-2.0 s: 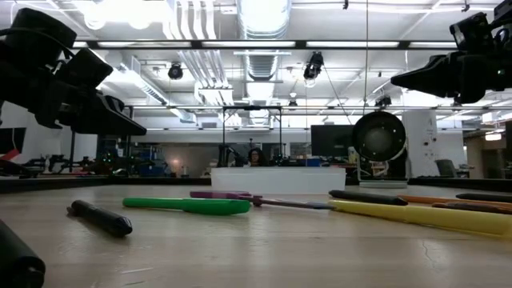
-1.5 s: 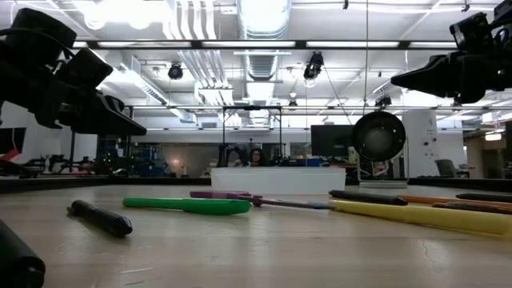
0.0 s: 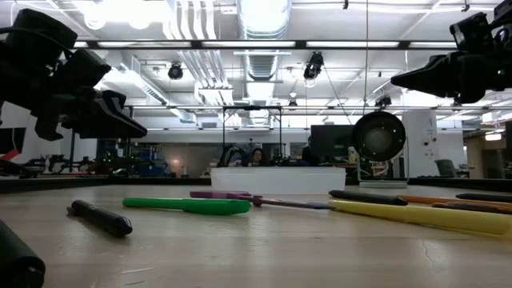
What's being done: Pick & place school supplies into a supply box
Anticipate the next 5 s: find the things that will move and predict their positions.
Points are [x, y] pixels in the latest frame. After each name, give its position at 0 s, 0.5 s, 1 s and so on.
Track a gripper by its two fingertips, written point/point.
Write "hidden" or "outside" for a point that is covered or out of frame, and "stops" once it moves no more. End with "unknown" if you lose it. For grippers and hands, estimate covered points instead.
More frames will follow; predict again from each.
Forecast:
robot's right gripper: [391, 82]/[390, 82] [391, 82]/[390, 82] [391, 82]/[390, 82] [391, 83]/[390, 81] [417, 3]/[414, 4] outside outside outside [408, 21]/[410, 25] [415, 44]/[419, 47] [428, 63]/[433, 66]

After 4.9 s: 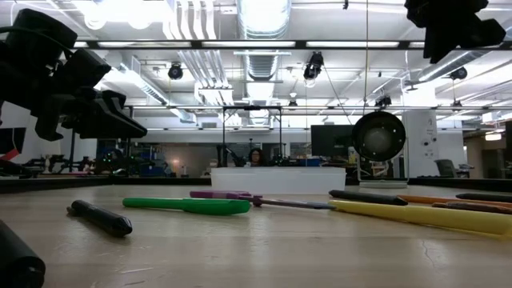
robot's right gripper: [426, 60]/[430, 63] [440, 75]/[445, 77] [464, 86]/[470, 88] [481, 81]/[488, 82] [506, 104]/outside outside [490, 151]/[496, 149] [450, 120]/[457, 121] [470, 141]/[477, 141] [487, 167]/[495, 167] [500, 191]/[509, 191]

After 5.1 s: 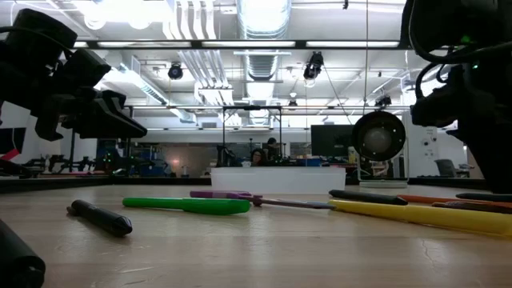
slim black pen: [502, 199] [503, 199] [504, 199] [500, 195] [477, 172] [432, 147] [358, 126] [306, 124] hidden hidden hidden
robot's right gripper: [501, 195]/[510, 195] outside outside outside [506, 193]/[506, 193] [404, 137]/[404, 137] [345, 125]/[345, 125] [299, 121]/[299, 121] [287, 127]/[288, 124] stops

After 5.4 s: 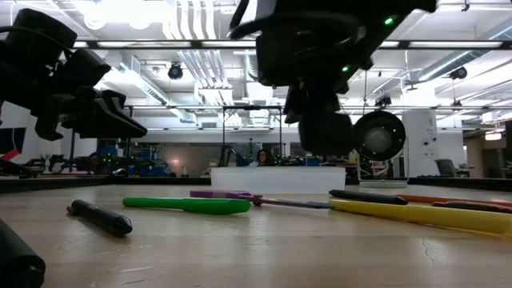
black pen with clip: [368, 198] [368, 198] [368, 198] [368, 198] [368, 197] [367, 197] [362, 196] [337, 184] [297, 152] [279, 110] [278, 106]
robot's right gripper: [288, 119]/[287, 113] [290, 92]/[291, 85] [319, 109]/[325, 111] [350, 142]/[357, 144] [368, 194]/[375, 193] [374, 214]/[381, 212] [372, 207]/[373, 206] [344, 188]/[345, 188] [307, 156]/[307, 156] [287, 115]/[288, 115] [287, 113]/[289, 110]

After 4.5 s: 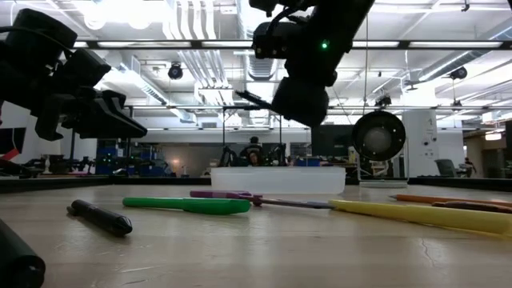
robot's right gripper: [287, 115]/[288, 115] [287, 113]/[289, 110] [286, 116]/[290, 109] [286, 115]/[289, 110] [289, 114]/[292, 111] [330, 112]/[335, 113] [395, 143]/[400, 142] [412, 150]/[416, 150] [415, 146]/[422, 148] [440, 162]/[445, 164] [430, 176]/[436, 175]

